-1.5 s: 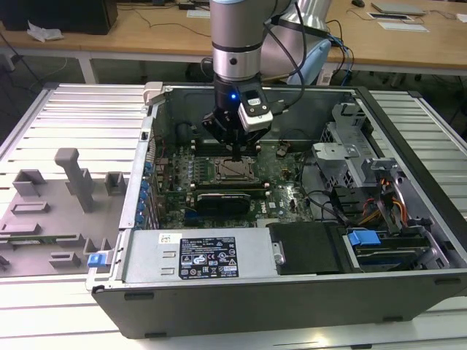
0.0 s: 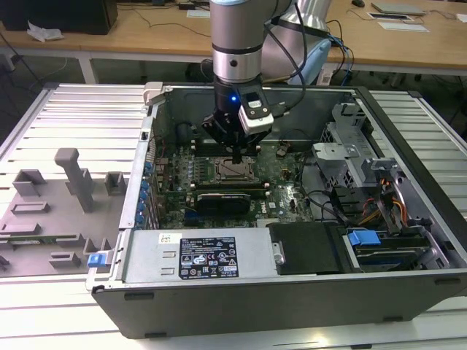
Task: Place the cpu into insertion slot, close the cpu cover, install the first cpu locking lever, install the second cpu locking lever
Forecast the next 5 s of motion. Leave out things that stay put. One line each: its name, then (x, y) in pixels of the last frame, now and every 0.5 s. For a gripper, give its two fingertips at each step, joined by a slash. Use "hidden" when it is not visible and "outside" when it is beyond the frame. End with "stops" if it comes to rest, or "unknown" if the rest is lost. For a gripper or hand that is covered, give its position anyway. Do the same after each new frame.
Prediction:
gripper: (237, 161)/(237, 161) (237, 166)/(237, 166) (237, 169)/(237, 169) (236, 171)/(235, 171) (233, 173)/(233, 173) (231, 174)/(231, 174) (230, 176)/(230, 176) (227, 177)/(227, 177) (225, 179)/(225, 179) (224, 179)/(223, 179) (220, 179)/(220, 179)

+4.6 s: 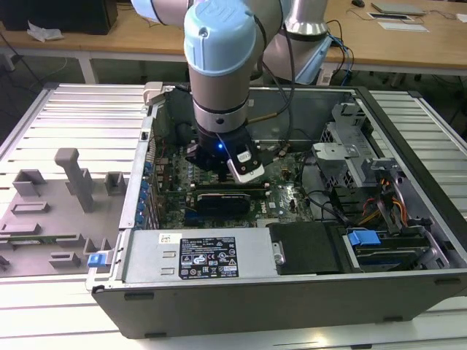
gripper: (223, 179)/(223, 179) (219, 179)/(219, 179) (216, 179)/(216, 179) (216, 179)/(215, 179) (215, 180)/(215, 180) (215, 181)/(214, 181) (214, 181)/(214, 181) (213, 182)/(213, 182) (213, 181)/(213, 181) (213, 176)/(213, 176) (215, 176)/(214, 176)

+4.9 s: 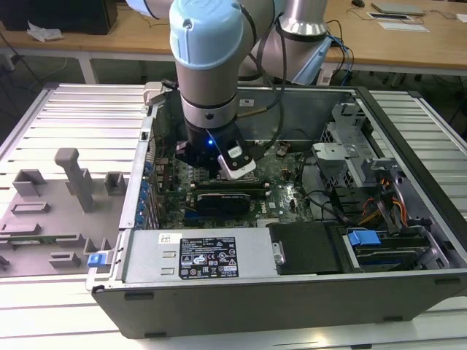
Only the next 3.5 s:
gripper: (214, 176)/(214, 176) (223, 176)/(223, 176) (231, 177)/(231, 177) (232, 174)/(232, 174) (231, 168)/(231, 168) (231, 169)/(231, 169) (233, 168)/(233, 168) (234, 166)/(233, 166)

